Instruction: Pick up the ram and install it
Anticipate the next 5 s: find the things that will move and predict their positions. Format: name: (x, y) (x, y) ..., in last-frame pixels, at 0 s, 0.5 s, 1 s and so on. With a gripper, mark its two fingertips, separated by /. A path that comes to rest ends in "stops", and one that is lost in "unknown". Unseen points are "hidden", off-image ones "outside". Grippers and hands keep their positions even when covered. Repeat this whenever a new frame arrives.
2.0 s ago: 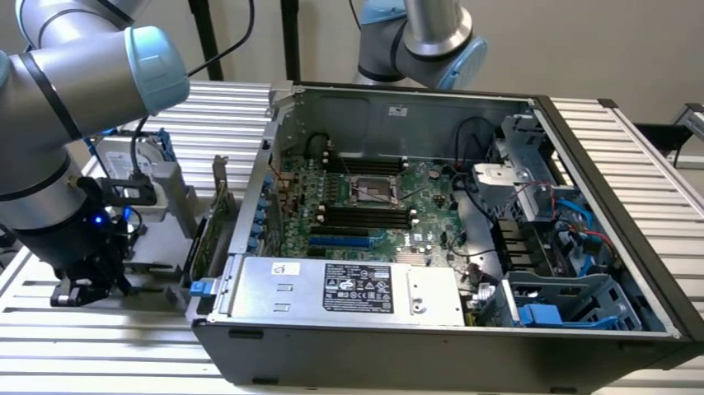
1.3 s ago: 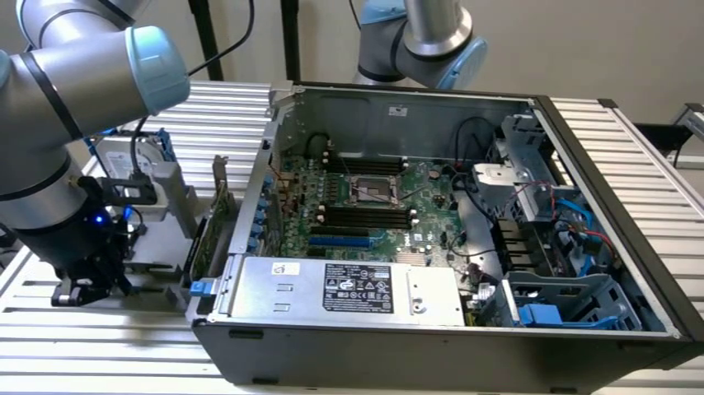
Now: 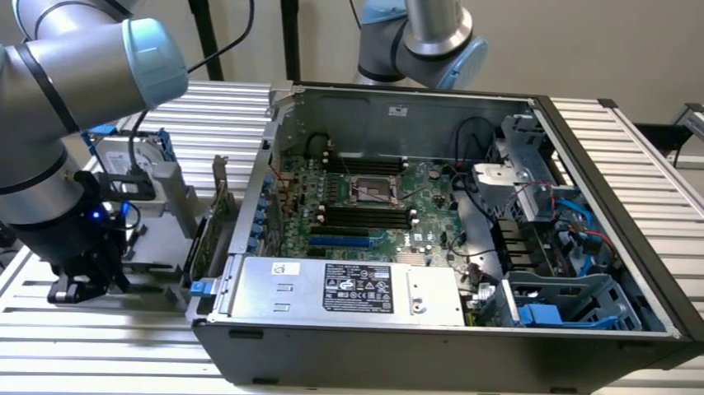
green RAM stick: (116, 286) (113, 284) (110, 279) (106, 271) (102, 262) (100, 251) (100, 238) (104, 225) (109, 213) (115, 201) (131, 192)
gripper: (119, 287)/(118, 289) (117, 284)/(116, 286) (112, 278)/(111, 281) (106, 269)/(104, 272) (102, 259)/(101, 261) (104, 248)/(102, 251) (108, 237)/(107, 239) (113, 224)/(112, 227) (119, 210)/(118, 213) (128, 195)/(126, 198) (144, 182)/(142, 185)

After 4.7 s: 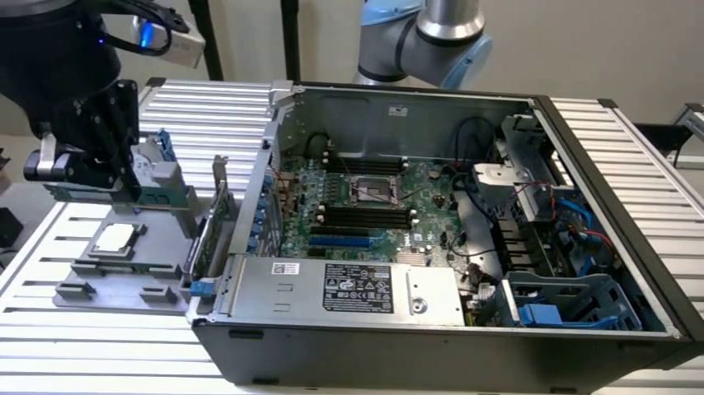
green RAM stick: (118, 196) (139, 189) (161, 181) (183, 174) (209, 174) (234, 174) (259, 172) (281, 167) (304, 162) (317, 156) (330, 149)
gripper: (133, 189)/(131, 191) (152, 179)/(151, 182) (175, 173)/(173, 176) (199, 172)/(198, 175) (224, 173)/(223, 175) (249, 173)/(248, 176) (274, 171)/(274, 174) (297, 167)/(297, 169) (316, 160)/(316, 163) (331, 153)/(331, 155) (345, 146)/(345, 148)

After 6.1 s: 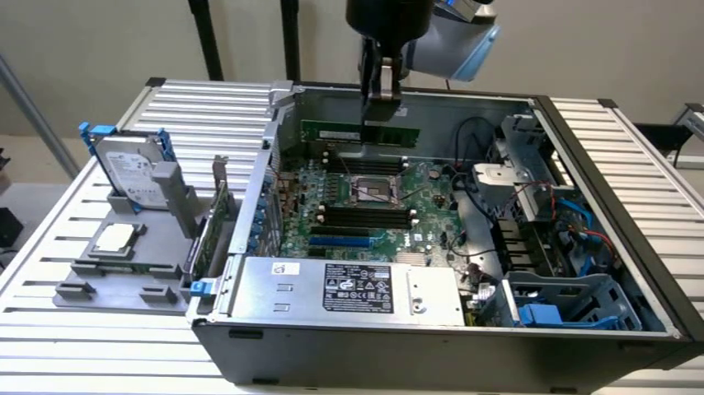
green RAM stick: (360, 134) (370, 130) (377, 130) (382, 132) (386, 136) stops
gripper: (369, 132)/(369, 134) (377, 128)/(378, 130) (384, 128)/(384, 130) (389, 131)/(390, 133) (395, 134)/(395, 136) stops

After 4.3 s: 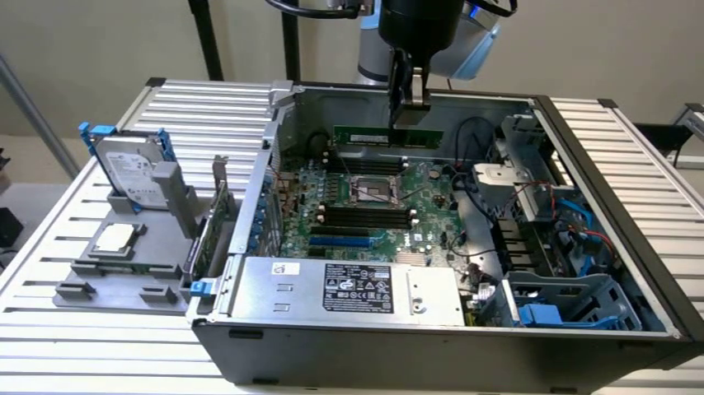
green RAM stick: (388, 137) (388, 137) (388, 137) (388, 137) (387, 139) (386, 140) (385, 142) (384, 144) (382, 148) (379, 154) (378, 161)
gripper: (395, 135)/(395, 137) (395, 135)/(395, 137) (395, 135)/(395, 137) (395, 135)/(395, 137) (395, 135)/(395, 137) (395, 135)/(395, 137) (395, 137)/(395, 139) (393, 141)/(393, 142) (388, 146)/(389, 148) (385, 152)/(385, 154) (384, 159)/(385, 161)

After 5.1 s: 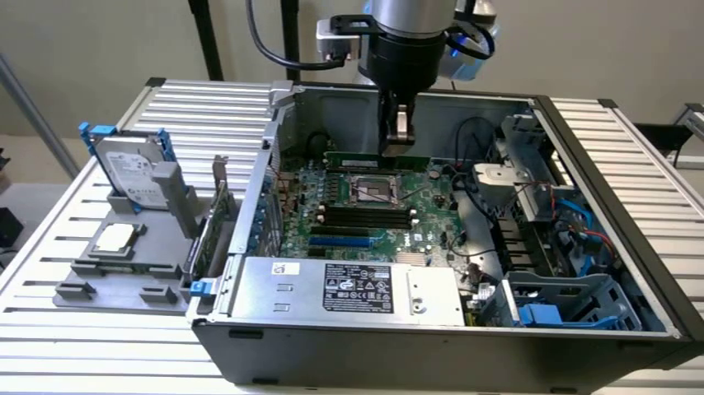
green RAM stick: (377, 162) (377, 170) (376, 177) (375, 183) (374, 188) (374, 193) (374, 197) (374, 201) (374, 204) stops
gripper: (384, 160)/(384, 162) (384, 168)/(384, 170) (383, 174)/(383, 176) (382, 180)/(382, 182) (381, 185)/(382, 187) (380, 190)/(381, 192) (380, 194)/(381, 196) (381, 199)/(382, 201) (380, 203)/(381, 205) stops

